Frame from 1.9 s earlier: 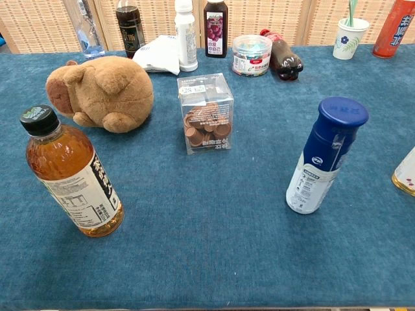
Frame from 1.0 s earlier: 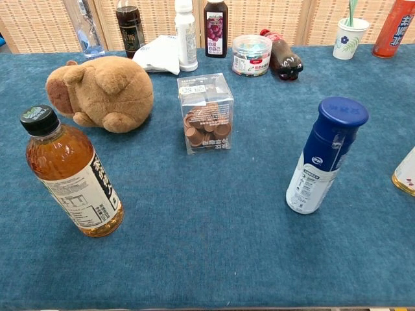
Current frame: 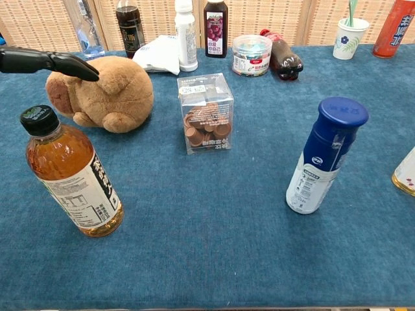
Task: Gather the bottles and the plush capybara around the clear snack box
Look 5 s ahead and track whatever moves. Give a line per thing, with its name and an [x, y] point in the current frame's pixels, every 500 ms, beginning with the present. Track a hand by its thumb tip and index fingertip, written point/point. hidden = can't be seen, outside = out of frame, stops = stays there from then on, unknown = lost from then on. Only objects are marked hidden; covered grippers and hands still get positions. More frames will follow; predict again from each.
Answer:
amber tea bottle with black cap: [75, 175] [75, 175] [75, 175] [78, 173] [90, 123] [131, 38] [174, 5] [195, 22] [199, 41] [199, 55] [206, 62]
left robot hand: [0, 170]/[99, 78] [23, 188]/[128, 100] [35, 194]/[129, 116] [49, 183]/[107, 140] [65, 134]/[114, 94] [103, 29]/[145, 16] outside [189, 14]/[210, 0] [195, 39]/[213, 15] [195, 56]/[213, 30] [202, 65]/[221, 42]

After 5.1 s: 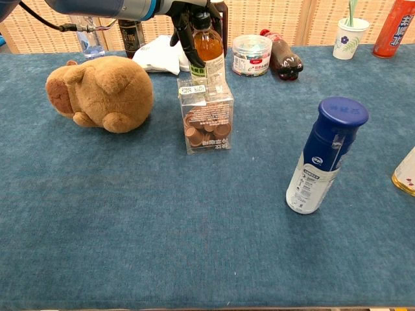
yellow tea bottle with white cap: [412, 167] [412, 167] [412, 167] [412, 167] [412, 167] [412, 167] [412, 167] [413, 168] [413, 163] [411, 133] [353, 79]
left robot hand: [204, 66]/[222, 44] [200, 68]/[225, 56] [184, 39]/[211, 0] outside outside outside outside outside outside outside outside
right robot hand: outside outside outside outside outside [414, 139]/[412, 78] [414, 143]/[410, 84] [414, 146]/[408, 87] outside outside [368, 88]/[340, 56]

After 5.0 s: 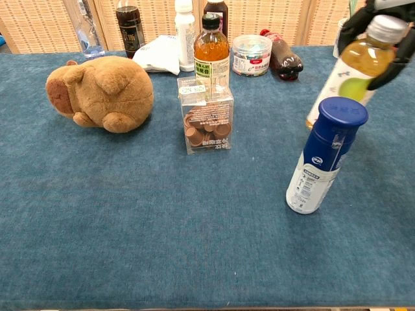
yellow tea bottle with white cap: [353, 79] [289, 81] [280, 78] [278, 80] [275, 84] stops
right robot hand: [368, 88]/[340, 56] [299, 86]/[276, 54] [287, 85]/[268, 51] [285, 86]/[267, 51] [281, 90]/[264, 55] [283, 89]/[254, 54] [294, 79]/[252, 26] [372, 64]/[363, 0] [409, 128]/[313, 59] [372, 144]/[290, 88] [347, 142]/[300, 116]

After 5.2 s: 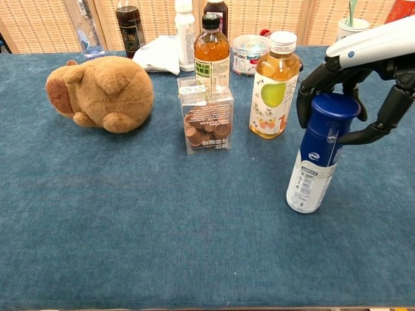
blue and white yogurt bottle: [321, 153] [315, 147] [266, 129] [226, 115] [216, 116] [218, 121] stops
left robot hand: outside outside outside outside outside outside outside outside outside [19, 91]/[47, 25] [69, 107]/[109, 50]
right robot hand: [337, 141]/[303, 127] [331, 135]/[296, 121] [277, 118]/[248, 103] [231, 105]/[208, 90] [219, 108]/[198, 92] [224, 125]/[189, 87] [230, 132]/[176, 64] [281, 101]/[239, 25] [346, 81]/[324, 0] outside outside

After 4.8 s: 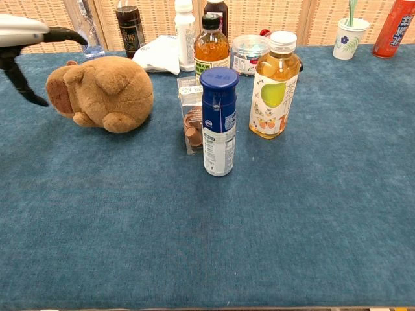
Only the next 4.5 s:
brown plush capybara: [101, 94] [102, 97] [102, 96] [95, 105] [101, 126] [128, 126] [138, 122] [147, 123] stops
clear snack box: [206, 113] [206, 113] [206, 113] [206, 113] [206, 113] [206, 113] [207, 114] [213, 114] stops
left robot hand: [47, 105]/[88, 44] [94, 108]/[131, 58] [99, 108]/[133, 61] [70, 114]/[127, 76] [63, 130]/[129, 106] [93, 132]/[159, 103] [105, 129]/[179, 80] [114, 124]/[176, 69] [92, 98]/[139, 28] [60, 73]/[97, 0]

